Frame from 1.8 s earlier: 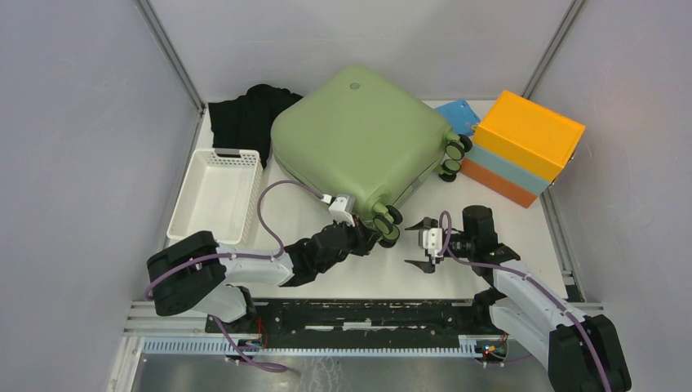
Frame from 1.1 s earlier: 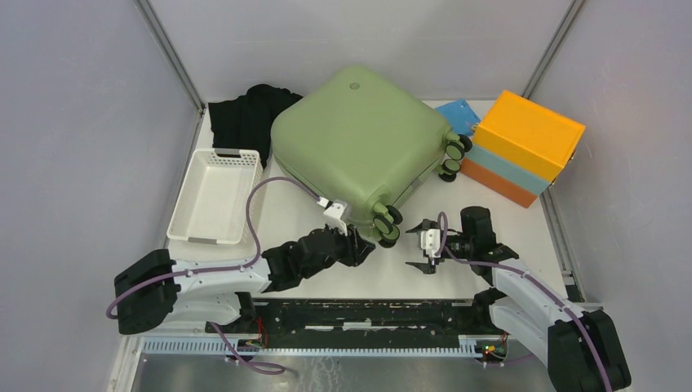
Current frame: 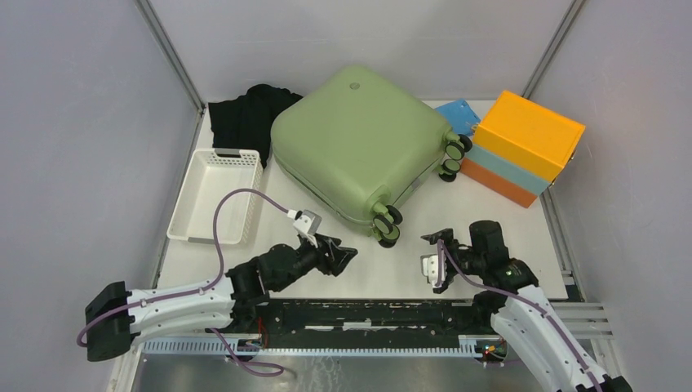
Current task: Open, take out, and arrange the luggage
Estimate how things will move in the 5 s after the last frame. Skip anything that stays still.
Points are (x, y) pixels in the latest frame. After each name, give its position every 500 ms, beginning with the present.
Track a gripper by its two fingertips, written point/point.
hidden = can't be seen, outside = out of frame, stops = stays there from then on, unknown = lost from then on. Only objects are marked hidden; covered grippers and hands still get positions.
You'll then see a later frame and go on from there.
robot's left gripper: (342, 240)/(356, 249) (343, 238)/(357, 248) (335, 236)/(352, 248) (334, 236)/(350, 247) (333, 239)/(346, 245) (336, 242)/(347, 249) (341, 204)/(359, 218) (363, 185)/(385, 196) (397, 169)/(421, 174) (432, 172)/(447, 181) (428, 172)/(442, 180)
robot's right gripper: (422, 270)/(420, 239) (412, 274)/(411, 243) (401, 288)/(395, 257) (388, 282)/(390, 250) (382, 258)/(393, 237) (376, 256)/(388, 235) (389, 254)/(395, 223) (394, 192)/(412, 162) (380, 124)/(406, 106) (361, 131)/(383, 112) (356, 132)/(376, 111)

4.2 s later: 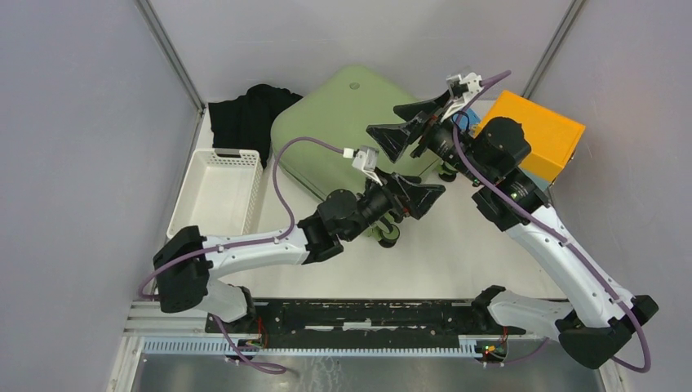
robot's left gripper: (422, 178)/(443, 185) (431, 173)/(446, 181) (425, 168)/(438, 177) (429, 178)/(444, 189) (400, 198)/(420, 212) (336, 188)/(365, 203) (308, 184)/(337, 194) (307, 184)/(334, 195) (294, 182)/(321, 192) (291, 181)/(318, 190) (288, 180)/(316, 189)
robot's right gripper: (370, 125)/(394, 106) (361, 132)/(383, 113) (355, 133)/(374, 112) (370, 143)/(389, 121) (419, 122)/(457, 103) (413, 220)/(439, 201) (405, 240)/(428, 222) (371, 271)/(392, 245) (381, 246)/(404, 231) (381, 251)/(396, 238) (373, 252)/(388, 236)

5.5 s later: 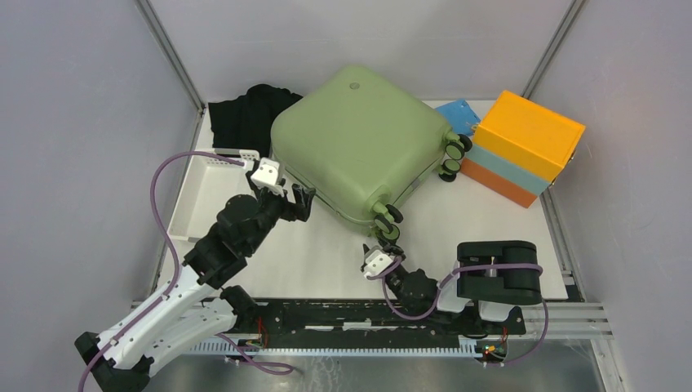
robot's left gripper: (286, 179)/(313, 187) (286, 179)/(313, 187) (284, 178)/(312, 186) (284, 178)/(311, 186) (285, 178)/(312, 186) (285, 178)/(312, 186) (287, 179)/(314, 187) (327, 193)/(345, 192) (371, 235)/(399, 234) (384, 232)/(414, 218) (386, 221)/(413, 204)
robot's right gripper: (363, 243)/(374, 232) (367, 230)/(377, 224) (372, 225)/(373, 224) (375, 225)/(375, 225) (384, 225)/(384, 225) (396, 224)/(396, 224) (406, 224)/(414, 220) (390, 232)/(416, 221) (402, 245)/(428, 241) (408, 237)/(432, 236) (409, 234)/(433, 233)

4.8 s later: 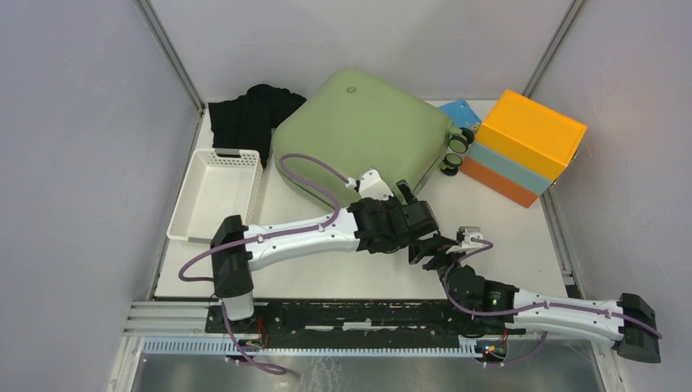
robot's left gripper: (385, 223)/(413, 206) (392, 221)/(417, 205) (393, 220)/(415, 206) (380, 222)/(402, 210) (351, 224)/(374, 215) (344, 223)/(367, 216) stops
robot's right gripper: (408, 236)/(432, 234) (410, 234)/(433, 233) (410, 233)/(434, 232) (401, 234)/(425, 227) (381, 242)/(401, 229) (371, 256)/(386, 241) (374, 259)/(388, 243) (357, 253)/(374, 235) (353, 252)/(366, 238) (347, 241)/(358, 231) (352, 231)/(356, 227)

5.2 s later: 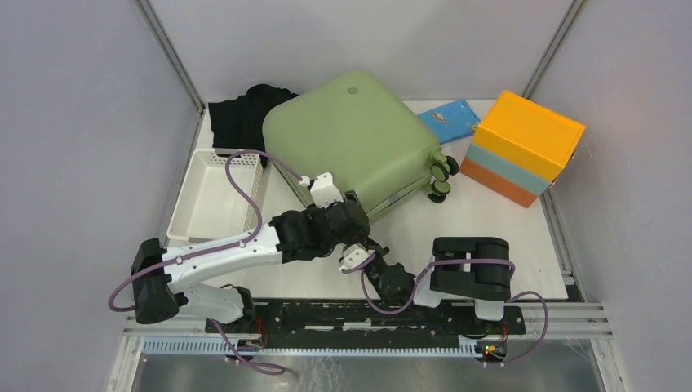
robot's left gripper: (343, 224)/(366, 216) (343, 224)/(366, 216) (341, 225)/(363, 218) (332, 227)/(354, 221) (313, 213)/(314, 212) (317, 225)/(342, 227) (324, 235)/(353, 227) (336, 237)/(358, 229) (336, 234)/(356, 227) (332, 233)/(350, 227) (325, 232)/(343, 227)
robot's right gripper: (356, 229)/(356, 228) (362, 231)/(362, 231) (372, 226)/(372, 226) (383, 223)/(383, 223) (394, 223)/(394, 223) (394, 224)/(394, 224) (394, 225)/(394, 225) (394, 225)/(394, 225) (396, 224)/(396, 224) (401, 222)/(401, 222) (412, 218)/(412, 218)

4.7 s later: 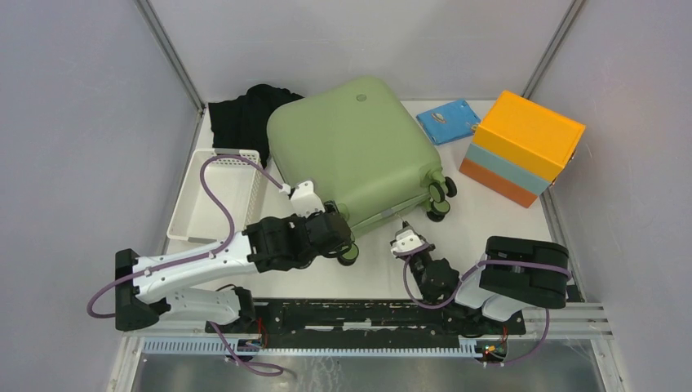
robot's left gripper: (328, 233)/(346, 227) (321, 232)/(340, 226) (311, 230)/(329, 225) (309, 229)/(326, 225) (307, 228)/(325, 225) (304, 227)/(323, 224) (299, 220)/(321, 221) (293, 193)/(326, 202) (267, 159)/(296, 154) (276, 160)/(299, 155) (285, 148)/(298, 144)
robot's right gripper: (405, 221)/(405, 221) (414, 218)/(414, 218) (418, 218)/(418, 218) (419, 217)/(419, 217) (425, 217)/(425, 217) (433, 214)/(433, 214) (425, 212)/(438, 211) (402, 232)/(428, 218) (405, 212)/(437, 200) (419, 180)/(452, 170) (410, 195)/(427, 186)

